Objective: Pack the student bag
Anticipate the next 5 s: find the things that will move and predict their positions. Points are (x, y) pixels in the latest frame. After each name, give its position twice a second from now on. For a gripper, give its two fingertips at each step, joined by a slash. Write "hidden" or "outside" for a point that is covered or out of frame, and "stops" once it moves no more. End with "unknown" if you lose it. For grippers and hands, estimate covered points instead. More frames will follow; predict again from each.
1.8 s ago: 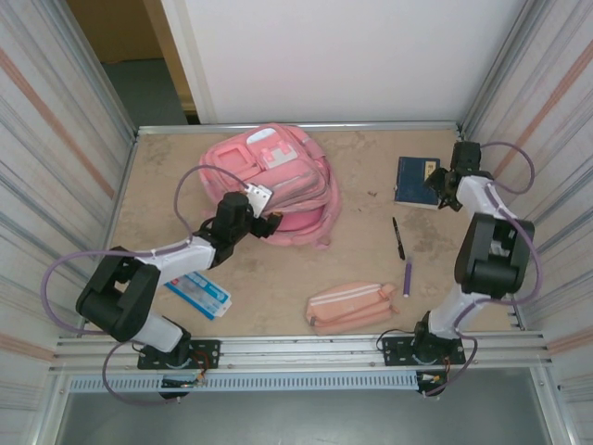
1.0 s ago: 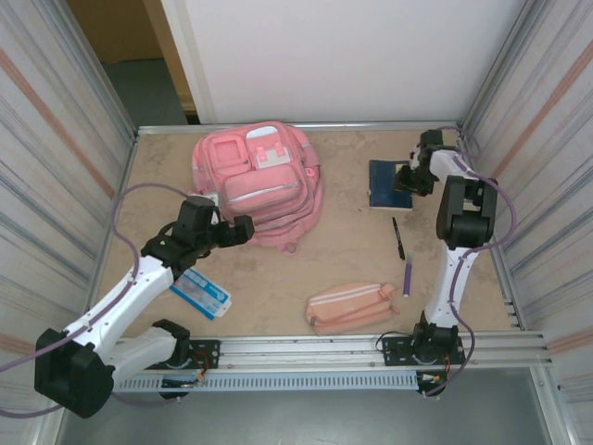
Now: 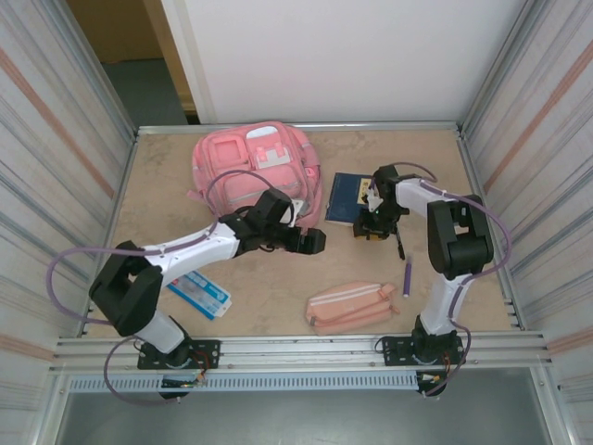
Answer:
dark blue notebook: (350, 199) (349, 200) (347, 201) (335, 231) (335, 246) (346, 248) (344, 247) (344, 243) (344, 238) (334, 208) (309, 190)
robot's left gripper: (302, 239)/(326, 243) (306, 239)/(329, 242) (309, 241)/(331, 244) (308, 248)/(330, 252) (310, 252)/(332, 255) (326, 241)/(348, 244) (326, 240)/(348, 242) (327, 241)/(347, 241) (340, 238)/(349, 237) (337, 212)/(339, 212) (301, 192)/(302, 191)
robot's right gripper: (356, 237)/(366, 239) (360, 218)/(371, 222) (365, 209)/(367, 210) (351, 249)/(353, 249) (355, 267)/(361, 268) (369, 248)/(379, 251) (363, 248)/(365, 249) (363, 246)/(364, 247) (359, 244)/(361, 245) (357, 212)/(375, 219) (312, 213)/(325, 234)

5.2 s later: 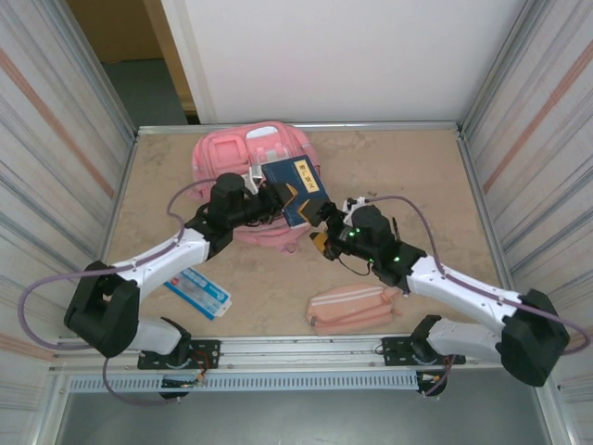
pink backpack: (259, 184) (259, 184) (259, 184) (259, 184) (259, 184) (263, 184) (268, 184) (271, 185) (273, 193) (274, 190) (269, 183)
dark blue notebook: (296, 190) (299, 191) (305, 190) (336, 182) (351, 191) (335, 211) (297, 239) (284, 256) (314, 209) (311, 201) (306, 200)
robot's left gripper: (297, 194)/(298, 192) (298, 194)/(299, 192) (291, 202)/(297, 188) (237, 228)/(257, 216) (228, 211)/(245, 201) (239, 204)/(240, 203) (239, 179)/(240, 178) (243, 177)/(244, 176) (247, 178)/(248, 177) (263, 195)/(289, 217) (243, 176)/(254, 186)
robot's right gripper: (299, 209)/(309, 233) (298, 201)/(303, 212) (298, 204)/(299, 205) (342, 205)/(343, 206) (356, 218)/(357, 219) (350, 222)/(352, 224) (304, 257)/(306, 258) (297, 266)/(299, 267) (316, 219)/(316, 220) (308, 206)/(309, 207) (306, 207)/(307, 208)

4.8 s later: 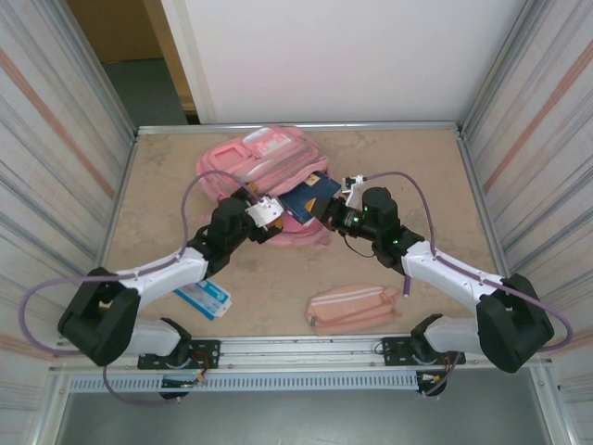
pink backpack: (268, 184) (271, 180) (277, 183) (284, 191) (291, 195) (291, 196) (285, 192) (282, 191) (282, 191) (282, 191) (271, 188)
dark blue notebook: (307, 197) (304, 207) (298, 203) (286, 190) (277, 183) (274, 185) hidden hidden hidden hidden hidden
robot's left gripper: (257, 188)/(279, 215) (251, 172)/(254, 174) (271, 164)/(273, 166) (268, 164)/(270, 165) (272, 170)/(274, 171) (274, 176)/(275, 178) (273, 181)/(275, 182) (264, 212)/(279, 219) (227, 221)/(247, 212) (222, 211)/(239, 200) (235, 206)/(236, 206)
robot's right gripper: (306, 205)/(307, 206) (309, 209)/(311, 210) (307, 224)/(308, 225) (281, 201)/(282, 202) (276, 192)/(277, 194) (276, 190)/(280, 201) (298, 199)/(310, 211) (333, 215)/(350, 221) (328, 221)/(347, 224) (304, 237)/(323, 236) (299, 238)/(316, 242)

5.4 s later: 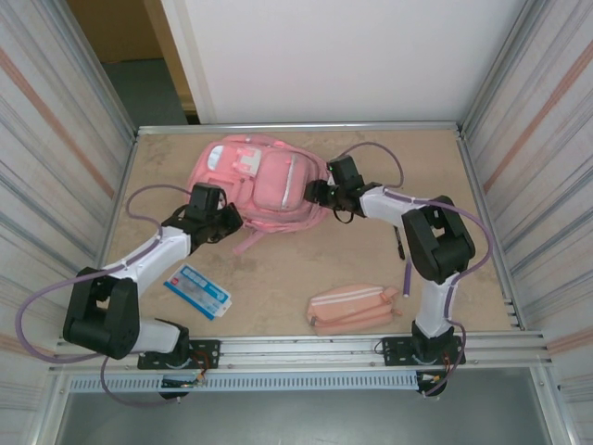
pink backpack: (260, 184) (260, 187) (262, 187) (264, 188) (267, 189) (270, 190) (273, 186) (278, 183) (274, 189) stops
robot's left gripper: (241, 219)/(242, 219) (247, 223)/(248, 223) (252, 227)/(252, 227) (253, 228)/(254, 228) (253, 227)/(253, 227) (249, 225)/(250, 224) (228, 187)/(228, 187) (221, 224)/(243, 204) (234, 234)/(250, 215) (244, 228)/(244, 228) (237, 222)/(237, 221)
robot's right gripper: (306, 192)/(320, 197) (293, 228)/(310, 224) (258, 251)/(274, 245) (260, 239)/(270, 236) (272, 238)/(272, 238) (306, 234)/(306, 234) (310, 235)/(310, 235) (271, 236)/(271, 236) (258, 251)/(258, 251) (254, 250)/(255, 250) (303, 245)/(303, 245)

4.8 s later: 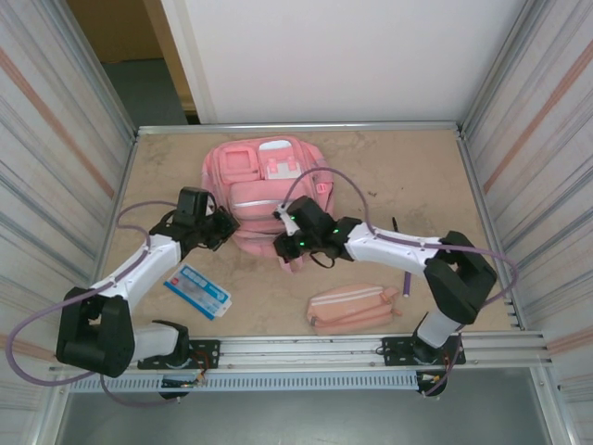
pink backpack: (269, 195) (273, 189) (268, 193) (267, 194) (267, 196) (271, 195) (276, 195) (278, 196) (280, 207) stops
robot's left gripper: (237, 225)/(238, 224) (230, 210)/(236, 203) (219, 221)/(240, 205) (229, 248)/(246, 233) (243, 243)/(243, 243) (245, 232)/(245, 231) (243, 230)/(243, 230) (248, 230)/(248, 230) (246, 255)/(256, 251) (241, 244)/(260, 236) (244, 234)/(261, 225)
robot's right gripper: (276, 245)/(276, 245) (308, 243)/(308, 243) (266, 245)/(266, 245) (257, 257)/(257, 257) (264, 262)/(264, 262) (296, 244)/(296, 244) (331, 227)/(331, 227) (336, 224)/(336, 224) (356, 216)/(365, 215) (359, 203)/(382, 203) (346, 208)/(373, 207)

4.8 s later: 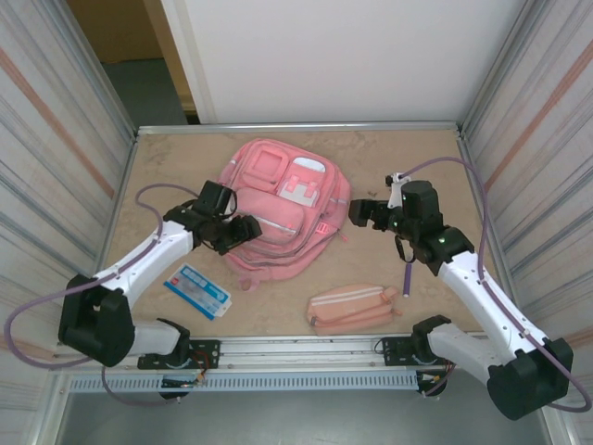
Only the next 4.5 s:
robot's left gripper: (242, 243)/(260, 233) (242, 229)/(254, 223) (243, 210)/(243, 210) (244, 204)/(245, 204) (241, 204)/(241, 204) (240, 208)/(241, 208) (240, 213)/(240, 213) (240, 210)/(241, 210) (241, 207)/(241, 207) (242, 204)/(242, 204)
robot's right gripper: (353, 203)/(383, 204) (328, 222)/(355, 217) (313, 221)/(331, 209) (315, 224)/(320, 219) (318, 215)/(318, 215) (312, 223)/(312, 223) (298, 236)/(298, 236) (288, 254)/(289, 253) (282, 258)/(284, 257) (266, 263)/(269, 262)

